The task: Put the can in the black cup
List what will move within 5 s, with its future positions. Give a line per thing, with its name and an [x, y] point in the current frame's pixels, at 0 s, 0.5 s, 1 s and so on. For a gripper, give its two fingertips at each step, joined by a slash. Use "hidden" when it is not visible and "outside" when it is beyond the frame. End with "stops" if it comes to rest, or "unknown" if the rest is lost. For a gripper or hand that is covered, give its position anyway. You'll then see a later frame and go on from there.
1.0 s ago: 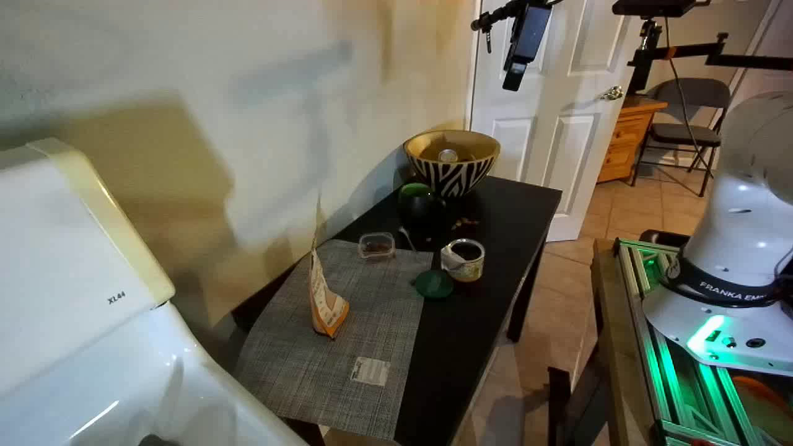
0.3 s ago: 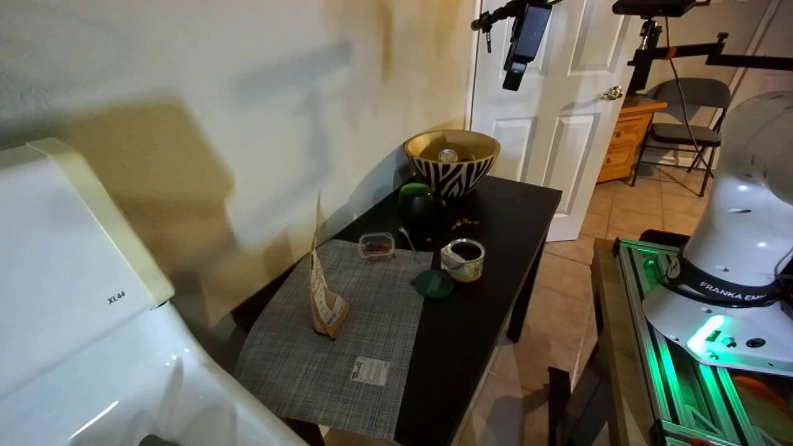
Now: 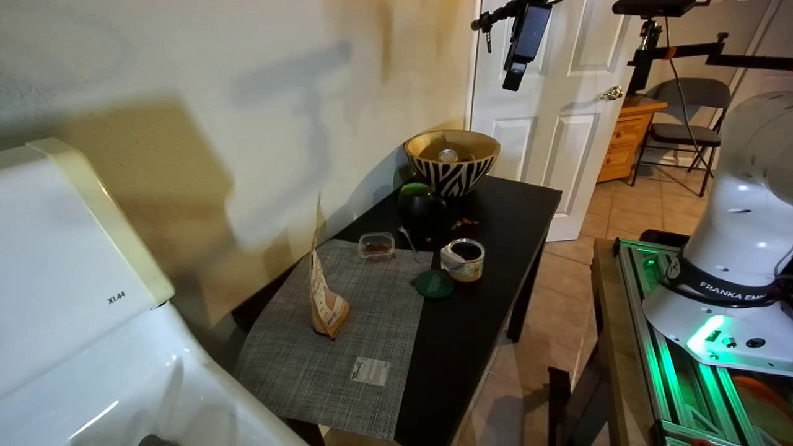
gripper: [509, 71]/[509, 89] [509, 71]/[509, 89] [509, 71]/[509, 89] [507, 70]/[507, 88] [491, 90]/[488, 105] [492, 91]/[478, 102] [490, 101]/[468, 109] [487, 113]/[461, 118] [480, 140]/[451, 142] [476, 141]/[446, 140] [464, 149]/[437, 148]

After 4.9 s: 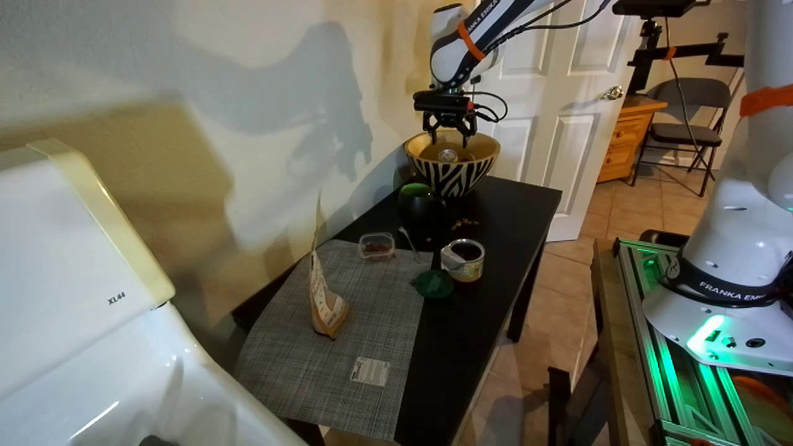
yellow and blue can: [446, 172] [446, 172] [446, 171] [445, 160] [434, 137] [423, 124] [423, 149] [426, 165] [423, 167] [420, 170] [417, 179]
gripper: [465, 146]/[437, 143] [465, 156]/[437, 155] [462, 162]/[441, 162] [461, 150]/[443, 150] [459, 107]/[439, 105] [437, 109]/[415, 107] [438, 132]/[415, 132] [439, 148]/[417, 149] [434, 146]/[412, 147] [431, 152]/[410, 154] [428, 165]/[407, 167]

